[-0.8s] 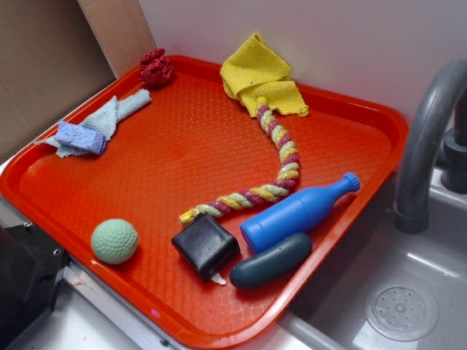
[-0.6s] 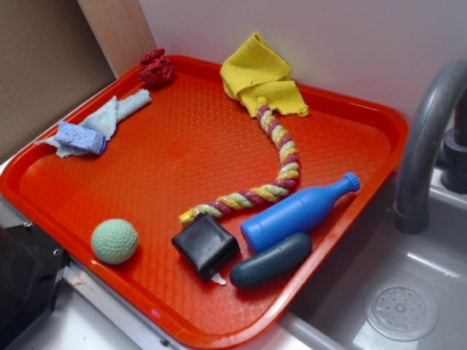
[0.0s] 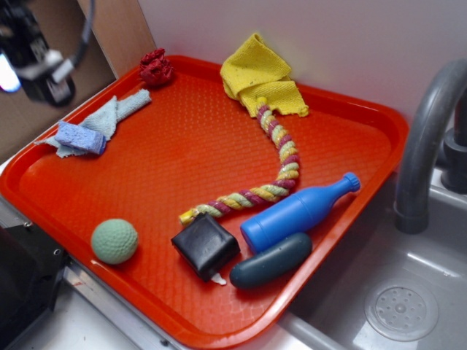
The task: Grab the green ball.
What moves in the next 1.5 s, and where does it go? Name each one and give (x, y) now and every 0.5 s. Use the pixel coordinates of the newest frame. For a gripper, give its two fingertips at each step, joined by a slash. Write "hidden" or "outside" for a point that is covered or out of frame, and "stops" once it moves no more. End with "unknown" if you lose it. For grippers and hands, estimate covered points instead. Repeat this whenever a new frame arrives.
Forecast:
green dimpled ball: (115, 241) (115, 241) (116, 243) (87, 186)
robot's right gripper: (31, 92)/(71, 107) (83, 196)/(109, 226) (122, 234)/(143, 263) (101, 199)/(118, 216)

